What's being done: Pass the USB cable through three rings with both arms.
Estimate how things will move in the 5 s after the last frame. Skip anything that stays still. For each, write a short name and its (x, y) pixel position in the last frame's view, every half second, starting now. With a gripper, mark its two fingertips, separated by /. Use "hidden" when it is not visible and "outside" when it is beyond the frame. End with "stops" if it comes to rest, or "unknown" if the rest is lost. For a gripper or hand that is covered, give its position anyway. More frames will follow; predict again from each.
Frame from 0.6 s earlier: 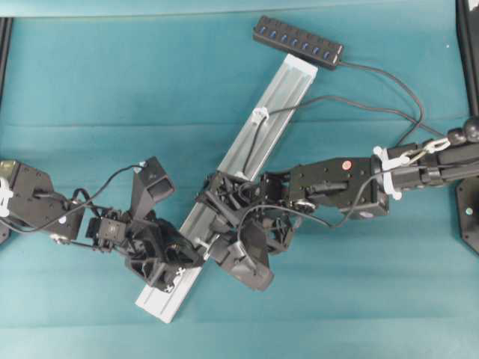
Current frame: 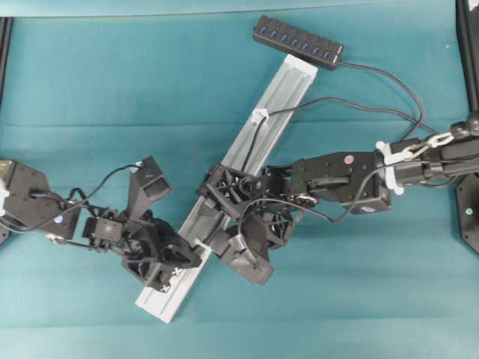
black USB cable: (334, 99) (325, 101) (319, 104) (315, 113) (313, 118) (313, 118) (313, 118) (313, 115) stops
robot's left gripper: (200, 258)/(202, 261) (184, 270)/(185, 273) (175, 288)/(177, 291) (154, 308)/(156, 312) (149, 308)/(150, 311) (147, 306)/(148, 310) (145, 299)/(154, 322) (144, 279)/(151, 316) (143, 196)/(136, 248) (103, 109)/(99, 167) (39, 76)/(32, 138)
robot's right gripper: (229, 236)/(195, 208) (235, 223)/(202, 193) (240, 203)/(210, 171) (259, 177)/(232, 141) (266, 173)/(241, 136) (265, 172)/(240, 135) (263, 171)/(238, 134) (260, 161)/(240, 116) (274, 140)/(268, 82) (317, 117)/(327, 57) (412, 107)/(419, 43)

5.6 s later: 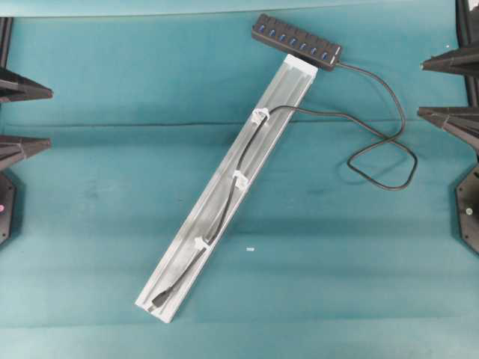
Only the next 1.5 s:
robot's left gripper: (49, 87)/(43, 147) (53, 96)/(47, 154) (56, 99)/(51, 157) (57, 101)/(52, 159)
robot's right gripper: (425, 116)/(429, 55) (433, 111)/(439, 51) (439, 112)/(445, 52) (438, 113)/(445, 53)

